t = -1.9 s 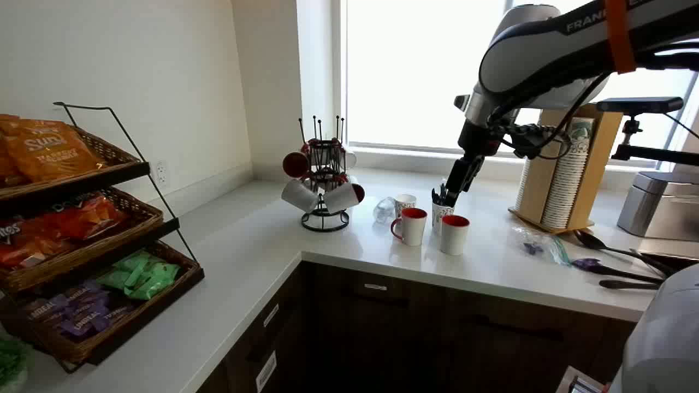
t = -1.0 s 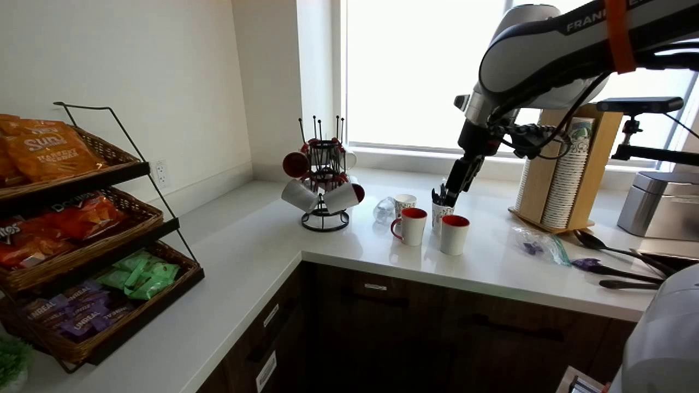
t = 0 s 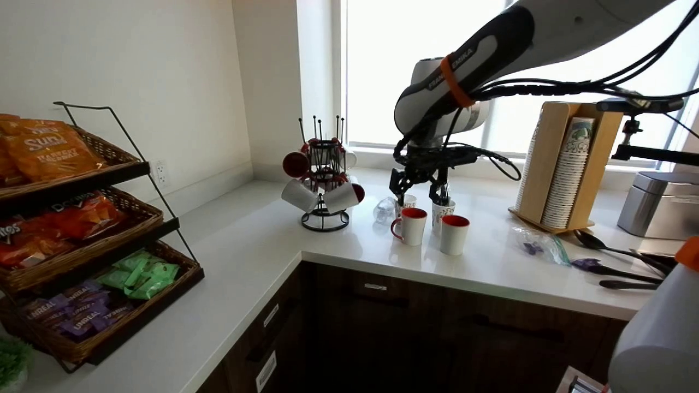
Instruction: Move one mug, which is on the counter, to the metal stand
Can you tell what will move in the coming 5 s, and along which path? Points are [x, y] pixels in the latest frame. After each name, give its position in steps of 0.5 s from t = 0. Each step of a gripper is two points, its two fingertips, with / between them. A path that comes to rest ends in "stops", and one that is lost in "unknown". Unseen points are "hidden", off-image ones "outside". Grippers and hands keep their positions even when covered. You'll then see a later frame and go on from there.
gripper: [431, 198]/[402, 205] [439, 208]/[409, 209] [438, 209]/[408, 209] [431, 212]/[402, 207] [429, 217]/[406, 208] [429, 218]/[408, 209] [432, 222]/[414, 212] [430, 230]/[415, 221] [423, 230]/[417, 225] [420, 225]/[419, 224] [426, 221]/[424, 220]

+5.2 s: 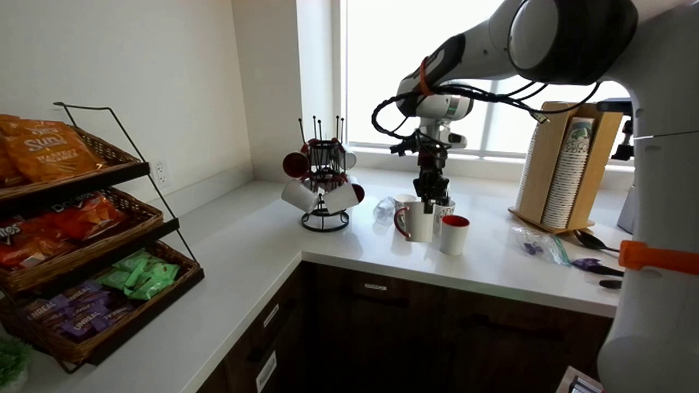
white mug with red handle and interior: [417, 222] [406, 204] [394, 186] [363, 179] [335, 156] [339, 143] [339, 142] [338, 136] [335, 126] stops
gripper: [430, 215]/[428, 214] [407, 171]/[406, 172] [407, 174]/[405, 175] [368, 170]/[368, 171] [334, 141]/[335, 143] [344, 131]/[345, 133] [343, 132]/[344, 134] [343, 125]/[345, 128] [341, 112]/[342, 115] [341, 116]/[341, 118] [340, 120]/[340, 123]

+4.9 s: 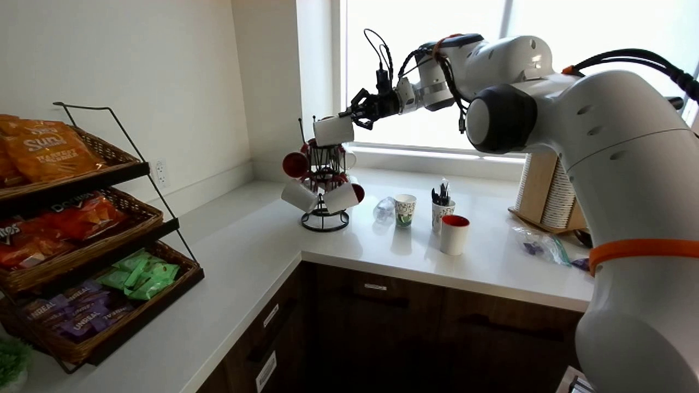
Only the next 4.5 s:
gripper: [340, 119]/[340, 122] [339, 124]/[340, 126] [338, 129]/[339, 132] [336, 132]/[337, 135] [337, 126]/[338, 129] [346, 109]/[346, 112] [344, 104]/[344, 107] [337, 106]/[338, 109] [334, 111]/[334, 114] [333, 118]/[333, 120]

